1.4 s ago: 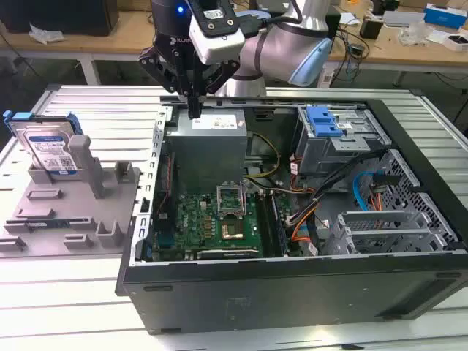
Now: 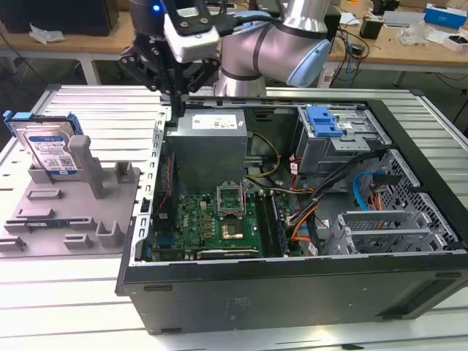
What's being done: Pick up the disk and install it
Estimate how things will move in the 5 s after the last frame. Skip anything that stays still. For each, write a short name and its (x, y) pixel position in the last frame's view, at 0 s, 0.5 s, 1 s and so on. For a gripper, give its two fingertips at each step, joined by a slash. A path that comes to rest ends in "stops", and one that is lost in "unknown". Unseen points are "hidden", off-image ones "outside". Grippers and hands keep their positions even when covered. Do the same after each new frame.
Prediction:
gripper: (175, 114)/(175, 114) (162, 112)/(162, 112) (149, 109)/(148, 109) (127, 106)/(126, 106) (116, 103)/(115, 103) (105, 101)/(105, 101) (95, 98)/(94, 98) (82, 94)/(81, 94) (69, 93)/(69, 93) (57, 90)/(56, 90) (45, 88)/(44, 88)

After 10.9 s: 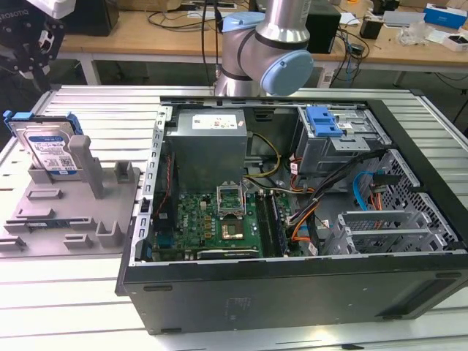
gripper: (40, 89)/(39, 89) (39, 90)/(39, 90) (39, 90)/(39, 90) (44, 88)/(33, 93) (47, 83)/(27, 97) (47, 84)/(28, 97) (47, 84)/(30, 98) (47, 84)/(31, 99) stops

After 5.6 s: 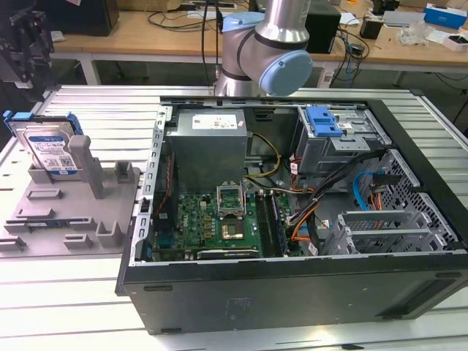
gripper: (45, 86)/(33, 100) (45, 85)/(33, 99) (41, 86)/(30, 100) (38, 88)/(27, 102) (34, 89)/(23, 103) (30, 89)/(18, 103) (27, 90)/(15, 104) (27, 93)/(16, 107) (26, 95)/(15, 109) (25, 97)/(14, 112) (25, 100)/(14, 114)

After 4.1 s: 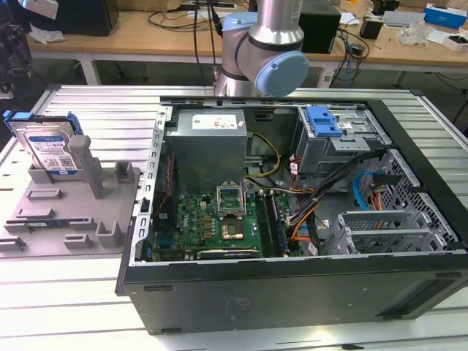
gripper: (26, 95)/(14, 109) (25, 98)/(13, 112) (25, 100)/(14, 114) (25, 102)/(14, 117) (26, 104)/(15, 119) (27, 107)/(16, 121) (27, 108)/(17, 123) (28, 110)/(18, 125) (29, 112)/(19, 127) (30, 115)/(20, 130) (30, 117)/(20, 131)

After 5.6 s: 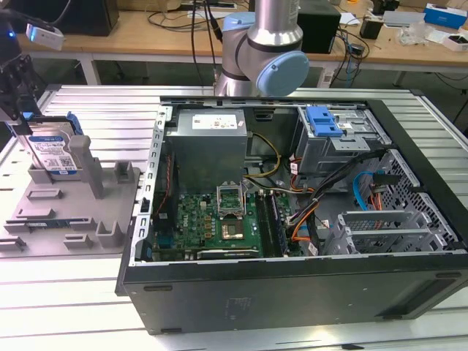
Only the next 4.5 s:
gripper: (32, 119)/(22, 134) (33, 121)/(23, 136) (34, 123)/(24, 138) (34, 126)/(26, 138) stops

